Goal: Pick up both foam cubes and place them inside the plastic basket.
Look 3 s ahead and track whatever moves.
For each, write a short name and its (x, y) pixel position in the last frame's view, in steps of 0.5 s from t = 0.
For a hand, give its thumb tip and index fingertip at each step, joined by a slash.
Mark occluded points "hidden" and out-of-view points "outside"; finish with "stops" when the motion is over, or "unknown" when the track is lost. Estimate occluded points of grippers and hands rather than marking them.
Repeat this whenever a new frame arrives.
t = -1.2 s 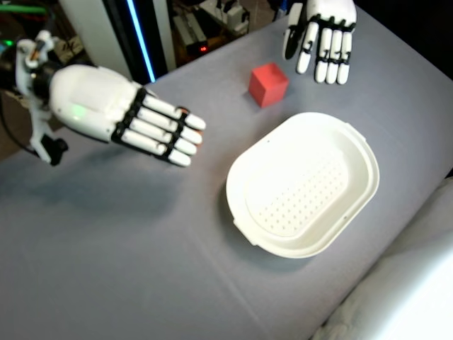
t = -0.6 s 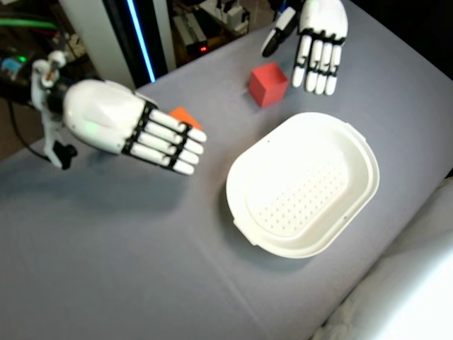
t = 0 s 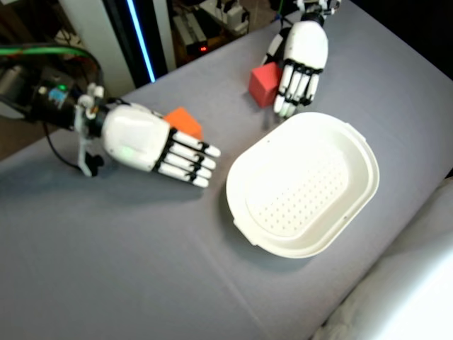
red foam cube: (268, 85) (283, 87) (315, 92) (325, 134) (293, 159) stops
orange foam cube: (182, 127) (199, 131) (227, 132) (261, 148) (261, 137) (253, 185) (271, 184)
left robot hand: (165, 120)/(218, 153) (183, 124)/(219, 152) (210, 124)/(249, 154) (246, 136)/(291, 177) (251, 120)/(308, 174) (241, 159)/(293, 224) (247, 142)/(294, 201)
right robot hand: (263, 67)/(277, 110) (281, 70)/(288, 110) (310, 74)/(328, 116) (317, 107)/(354, 146) (303, 102)/(370, 133) (310, 96)/(382, 118) (309, 98)/(377, 121)

